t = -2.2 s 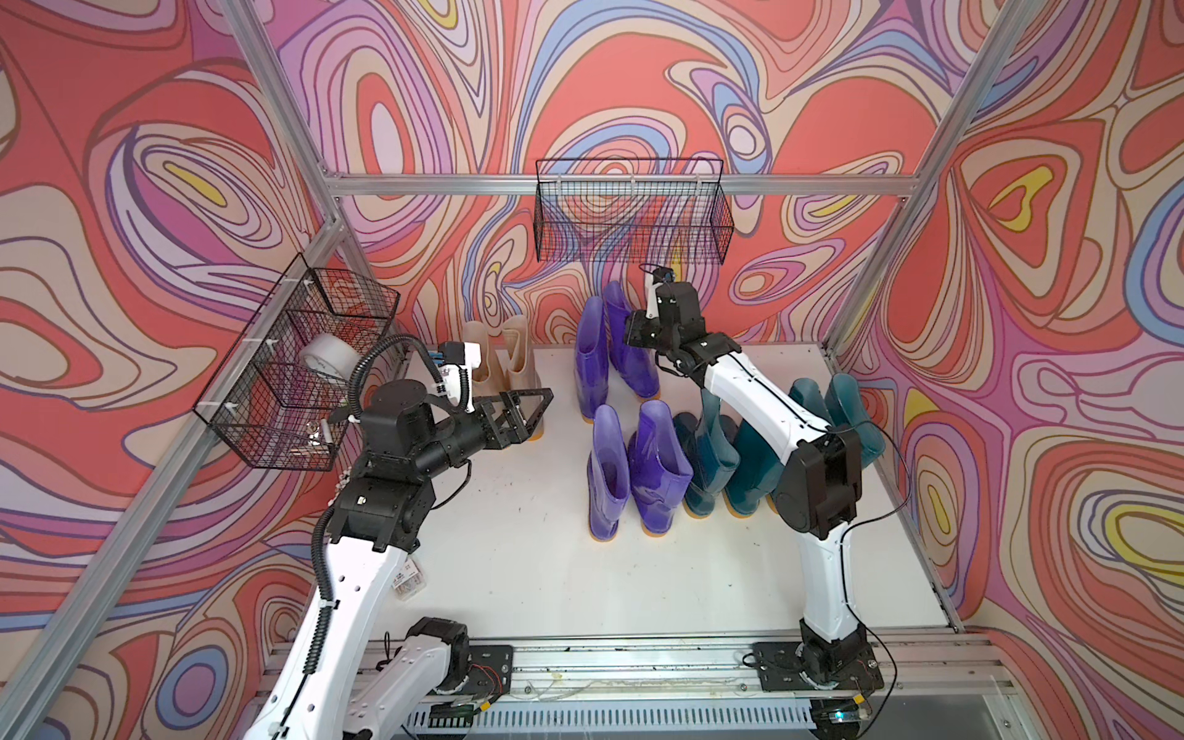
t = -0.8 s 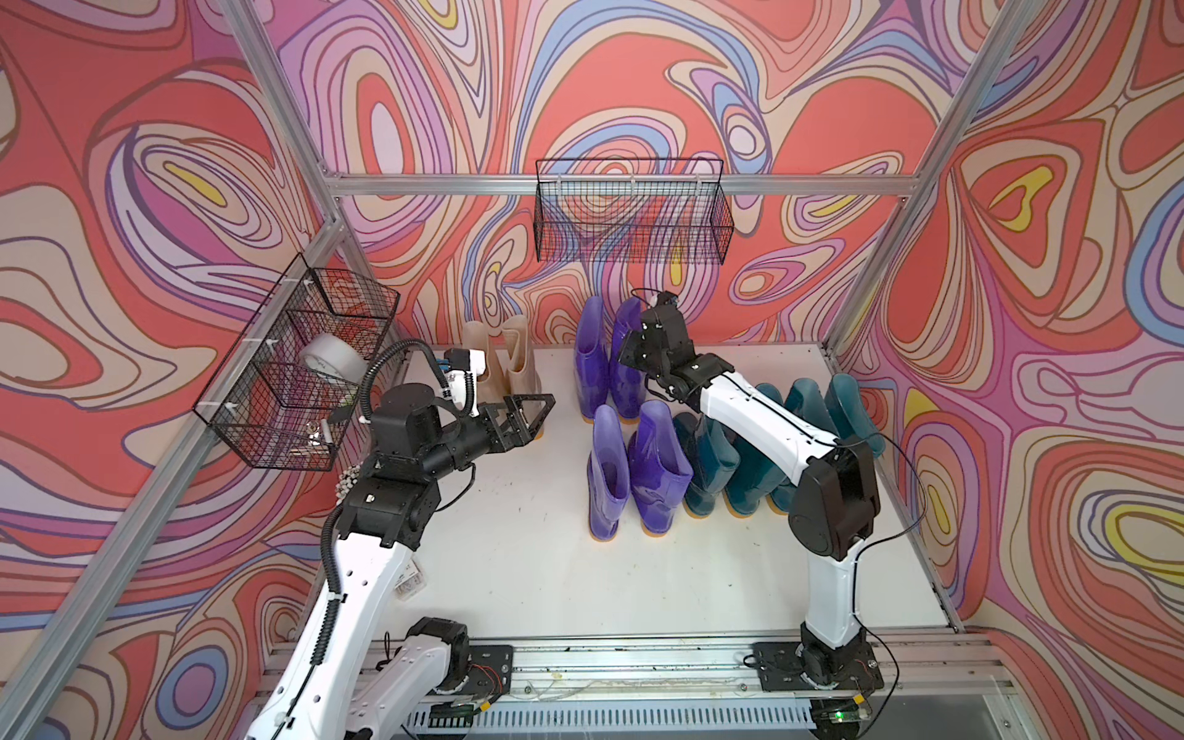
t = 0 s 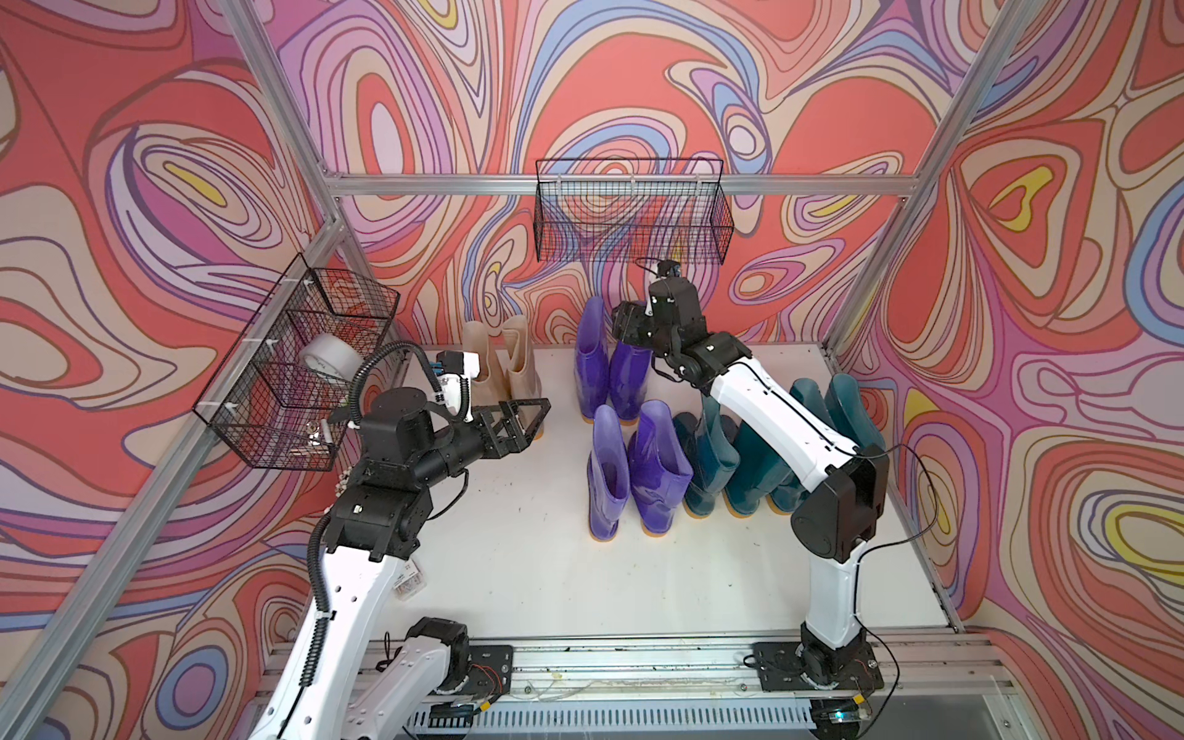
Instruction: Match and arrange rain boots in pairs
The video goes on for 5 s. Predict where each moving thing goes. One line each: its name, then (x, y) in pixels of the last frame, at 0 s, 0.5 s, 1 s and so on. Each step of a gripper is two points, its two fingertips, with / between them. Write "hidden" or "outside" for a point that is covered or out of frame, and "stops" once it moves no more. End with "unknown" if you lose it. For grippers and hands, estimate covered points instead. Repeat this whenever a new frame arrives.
light purple rain boot: (657, 470) (657, 470) (657, 470) (657, 470) (657, 470) (657, 470) (657, 470) (657, 470) (657, 470) (651, 476) (633, 483)
robot's left gripper: (515, 408)/(548, 404) (549, 439)/(586, 440) (552, 437)/(599, 437) (509, 438)/(561, 437) (507, 445)/(559, 445) stops
robot's right gripper: (614, 311)/(645, 317) (678, 315)/(715, 318) (625, 409)/(660, 400) (615, 447)/(652, 436) (623, 451)/(655, 441) (631, 451)/(667, 437) (623, 451)/(664, 433) (615, 454)/(655, 439) (621, 456)/(662, 443) (633, 452)/(634, 451) (598, 458)/(599, 457)

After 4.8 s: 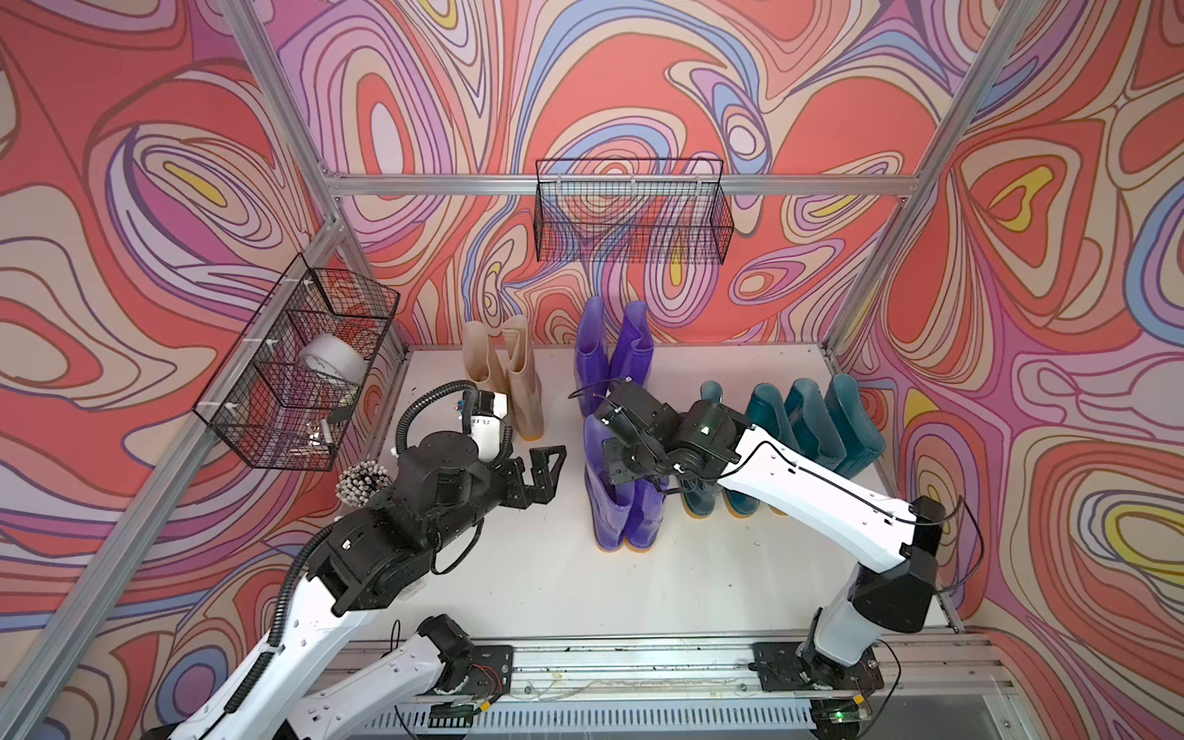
light purple rain boot: (605, 487) (583, 484) (562, 482) (540, 479) stops
light purple rain boot: (642, 485) (620, 480) (598, 475) (575, 470) stops
teal rain boot: (705, 457) (705, 457) (705, 457) (705, 457) (705, 457) (705, 457) (705, 457) (705, 457) (684, 461) (644, 469) (636, 467)
teal rain boot: (753, 457) (753, 457) (753, 457) (753, 457) (753, 457) (753, 457) (753, 457) (753, 457) (729, 464) (684, 470) (676, 464)
robot's left gripper: (515, 446)/(565, 450) (502, 446)/(552, 451) (493, 445)/(545, 451) (503, 445)/(555, 452) (535, 438)/(584, 447) (535, 437)/(584, 446) (535, 437)/(584, 446) (539, 436)/(588, 445) (537, 436)/(586, 446) stops
robot's right gripper: (616, 456)/(618, 455) (565, 451)/(567, 451) (547, 446)/(554, 444) (569, 426)/(599, 415) (719, 400)/(763, 395) (717, 420)/(760, 413) (730, 424)/(773, 420) (740, 427)/(784, 425) (734, 434)/(736, 434) (668, 432)/(669, 432) (660, 417)/(689, 413)

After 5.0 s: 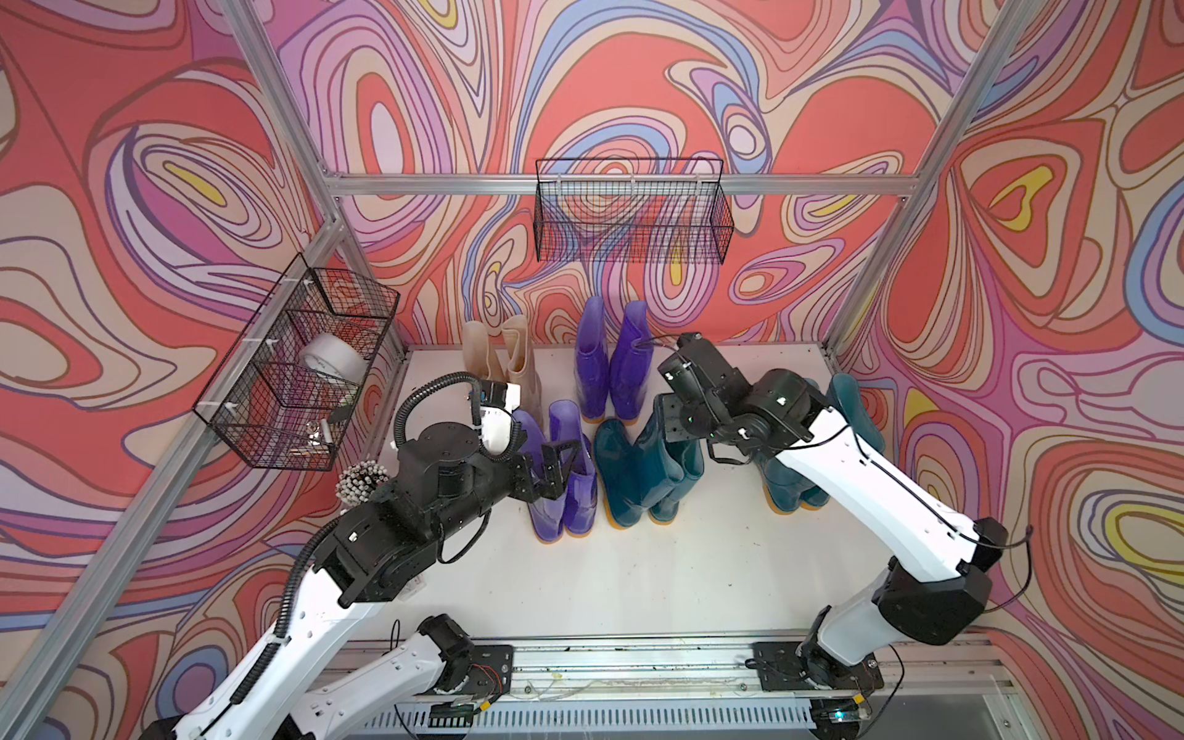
teal rain boot: (794, 450) (794, 450) (794, 450) (794, 450) (794, 450) (794, 450) (794, 450) (792, 450) (790, 450) (771, 429) (733, 366)
teal rain boot: (838, 444) (838, 444) (838, 444) (838, 444) (838, 444) (838, 444) (838, 444) (837, 445) (834, 448) (812, 438) (764, 379)
robot's left gripper: (529, 434)/(579, 444) (530, 434)/(580, 444) (532, 434)/(582, 444) (532, 434)/(582, 444) (532, 434)/(582, 444) (531, 434)/(581, 444) (553, 423)/(602, 433) (560, 429)/(608, 441) (560, 431)/(608, 444) (553, 428)/(602, 441) (548, 419)/(599, 430)
robot's right gripper: (664, 412)/(694, 408) (701, 409)/(730, 407) (676, 426)/(689, 425) (674, 430)/(675, 430) (654, 441)/(655, 441) (646, 410)/(672, 409) (801, 370)/(846, 374) (817, 414)/(868, 418) (814, 418)/(827, 419) (808, 390)/(810, 390) (758, 334)/(760, 334)

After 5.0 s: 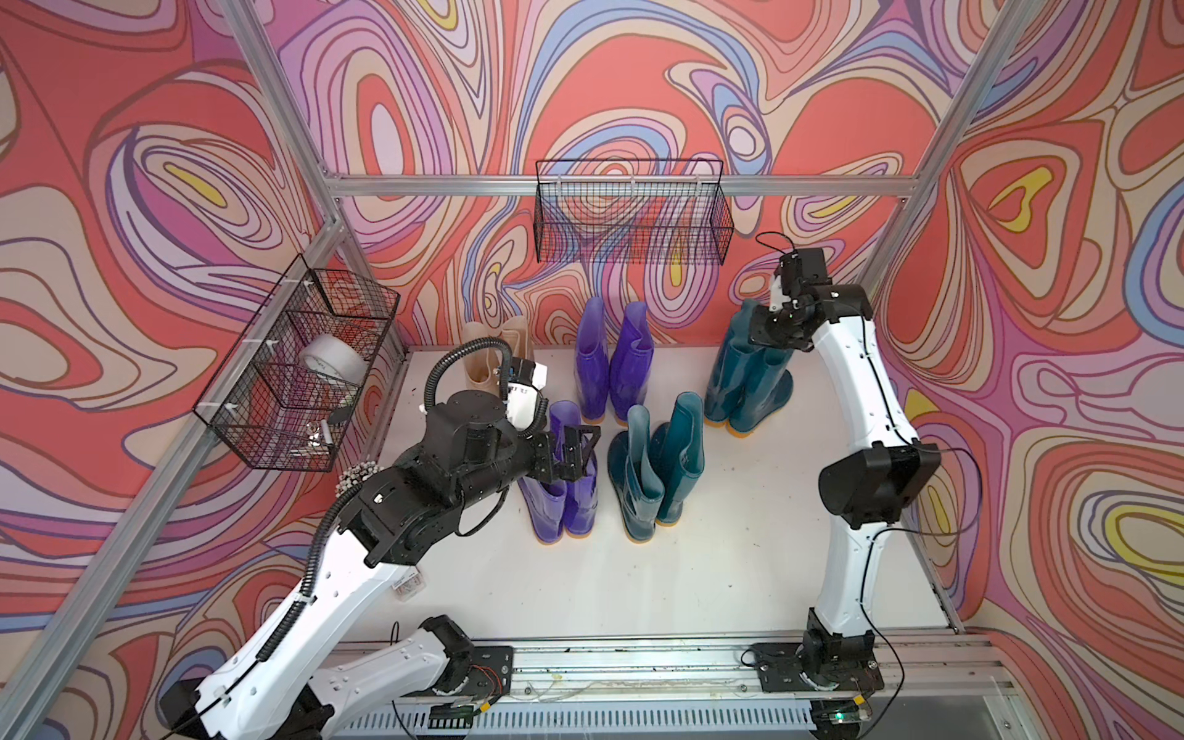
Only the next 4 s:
teal rain boot: (733, 366) (698, 362) (686, 361) stops
teal rain boot: (764, 379) (731, 365) (720, 361) stops
robot's left gripper: (548, 419)/(599, 430) (545, 418)/(597, 428) (520, 418)/(575, 428) (430, 412)/(498, 410) (442, 443)/(498, 439) (390, 437)/(447, 419) (432, 474)/(479, 465) (447, 446)/(493, 442) (449, 448)/(494, 444)
robot's right gripper: (758, 334)/(760, 334) (717, 330)/(719, 331) (701, 314)/(721, 317) (727, 308)/(777, 316) (735, 425)/(785, 420) (742, 432)/(792, 425) (741, 439)/(787, 436) (745, 439)/(788, 440) (754, 425)/(798, 432)

